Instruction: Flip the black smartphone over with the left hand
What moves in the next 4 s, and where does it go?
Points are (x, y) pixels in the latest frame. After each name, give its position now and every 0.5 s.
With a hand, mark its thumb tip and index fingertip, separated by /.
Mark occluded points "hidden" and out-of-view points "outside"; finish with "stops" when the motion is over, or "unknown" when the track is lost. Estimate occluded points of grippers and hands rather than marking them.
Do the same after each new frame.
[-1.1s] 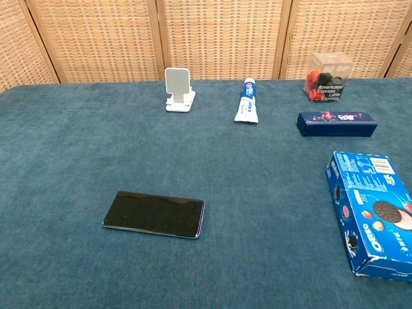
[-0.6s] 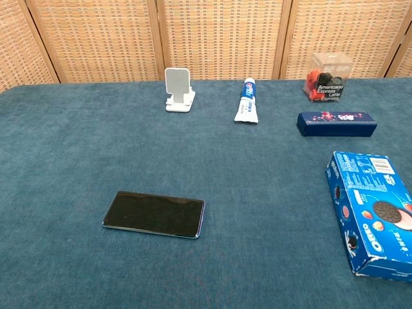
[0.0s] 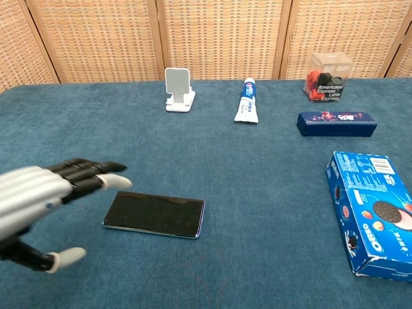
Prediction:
black smartphone with light blue back: (156, 214) (156, 214) (156, 214) (156, 213) (157, 207) (158, 192) (166, 182) (176, 180) (176, 180)
left robot hand: (84, 252)/(131, 185) (131, 244)/(164, 188) (147, 239)/(177, 187) (156, 237)/(183, 186) (156, 224)/(181, 186) (153, 195)/(176, 191) (166, 182)/(187, 169) (172, 180)/(194, 125) (122, 131)/(142, 60)

